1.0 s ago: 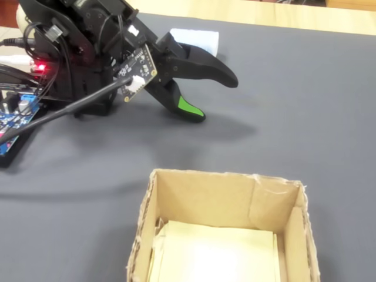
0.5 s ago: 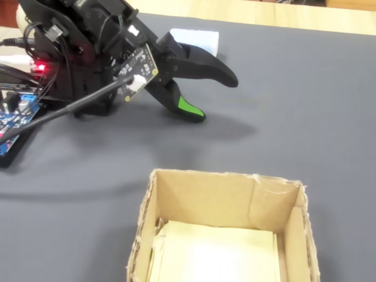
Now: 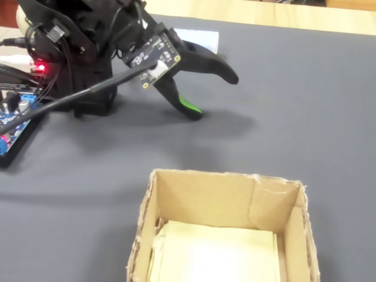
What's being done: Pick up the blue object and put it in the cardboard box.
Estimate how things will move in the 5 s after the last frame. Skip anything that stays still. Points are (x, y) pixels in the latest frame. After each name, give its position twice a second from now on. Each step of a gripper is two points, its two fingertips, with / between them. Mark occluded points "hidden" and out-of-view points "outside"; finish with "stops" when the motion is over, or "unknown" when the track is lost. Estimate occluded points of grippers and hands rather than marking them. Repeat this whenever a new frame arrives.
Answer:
light blue roll: (192, 45) (192, 45) (192, 45) (192, 45) (192, 45) (192, 46) (192, 50) (206, 41) (217, 44) (242, 41) (259, 47)
black robot gripper: (199, 117)/(236, 82) (195, 87)/(219, 53) (192, 57)/(202, 23) (186, 43)/(190, 8) (188, 46)/(193, 13) (190, 59)/(195, 30) (191, 66)/(197, 38) (204, 59)/(212, 31) (211, 64)/(229, 34) (233, 61)/(261, 29) (243, 65)/(281, 36)

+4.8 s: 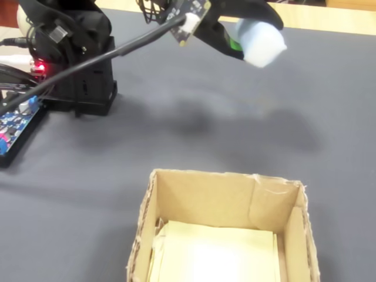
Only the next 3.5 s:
light blue roll: (260, 41) (259, 56) (222, 76) (223, 147) (225, 221) (226, 280) stops
black robot gripper: (246, 58)/(281, 28) (238, 76)/(281, 49) (194, 92)/(234, 75) (197, 147)/(231, 159) (200, 180)/(226, 182) (223, 176)/(247, 158) (251, 103)/(284, 61) (220, 108)/(252, 74)

